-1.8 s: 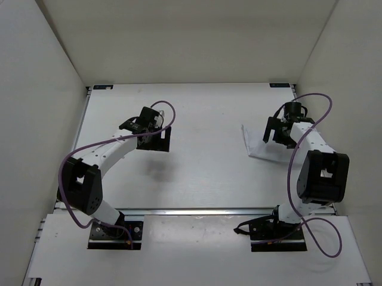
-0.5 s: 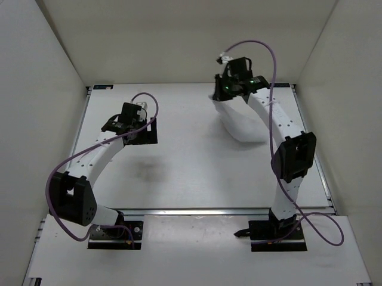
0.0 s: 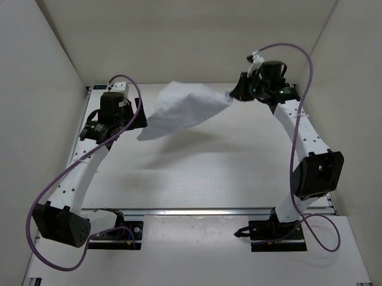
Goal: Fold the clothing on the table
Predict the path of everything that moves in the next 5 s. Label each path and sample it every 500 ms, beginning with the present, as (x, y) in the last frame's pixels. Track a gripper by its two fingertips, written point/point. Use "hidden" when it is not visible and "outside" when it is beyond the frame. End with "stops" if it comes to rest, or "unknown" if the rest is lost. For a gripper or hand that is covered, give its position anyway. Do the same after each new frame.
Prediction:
white cloth garment: (183, 110) (204, 154) (205, 155) (205, 155) (205, 155) (205, 155) (206, 155) (208, 155) (212, 155) (216, 156) (218, 159)
robot's left gripper: (125, 119)/(147, 118) (138, 135)/(158, 136) (157, 157)/(173, 158) (162, 167)/(165, 167) (160, 169)/(164, 169) (159, 167)/(166, 167) (159, 163)/(168, 162) (164, 162)/(169, 161) (169, 159)/(171, 159) (171, 150)/(173, 149) (169, 144)/(177, 144)
robot's right gripper: (229, 95)/(229, 95) (247, 142)/(251, 143) (225, 125)/(239, 125) (195, 123)/(208, 121) (188, 134)/(199, 131) (196, 134)/(204, 132) (201, 133)/(201, 132) (199, 133)/(199, 133) (201, 131)/(201, 131) (217, 174)/(218, 174) (220, 150)/(230, 148)

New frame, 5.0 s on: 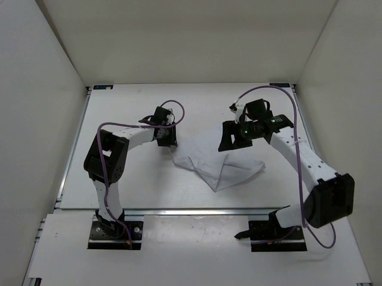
white cloth garment: (218, 159) (218, 159) (218, 159) (218, 159) (218, 159) (214, 145) (207, 136) (201, 144) (196, 151) (196, 144) (201, 142)
robot's left gripper: (169, 144)/(177, 144) (164, 149)/(173, 148) (169, 148)/(179, 146) (171, 148)/(180, 146) (173, 148)/(179, 147) (175, 148)/(175, 148) (164, 67)/(164, 67) (166, 142)/(166, 142) (164, 141)/(164, 141) (173, 119)/(173, 119) (157, 117)/(172, 117)
robot's right gripper: (220, 150)/(230, 148) (223, 122)/(232, 120) (213, 131)/(221, 128) (218, 128)/(226, 125) (217, 129)/(219, 128) (218, 125)/(218, 125) (232, 60)/(232, 60) (229, 144)/(229, 144) (223, 145)/(223, 145) (226, 129)/(226, 129) (228, 130)/(234, 131)

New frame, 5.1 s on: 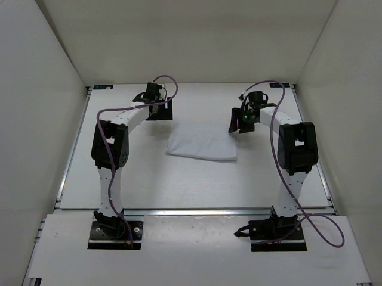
robot's left gripper: (157, 118)/(172, 118) (162, 139)/(176, 141) (160, 143)/(170, 144) (165, 146)/(170, 147) (180, 147)/(183, 147) (184, 146)/(186, 145) (183, 145)/(185, 145) (179, 146)/(181, 145) (181, 148)/(183, 147) (169, 146)/(182, 142) (163, 133)/(180, 134)
robot's right gripper: (229, 131)/(237, 132) (229, 150)/(240, 150) (228, 149)/(235, 150) (229, 147)/(229, 147) (227, 121)/(227, 121) (195, 130)/(195, 130) (183, 134)/(191, 132) (207, 125)/(207, 125) (187, 148)/(187, 148) (189, 139)/(197, 137) (225, 136)/(239, 136)

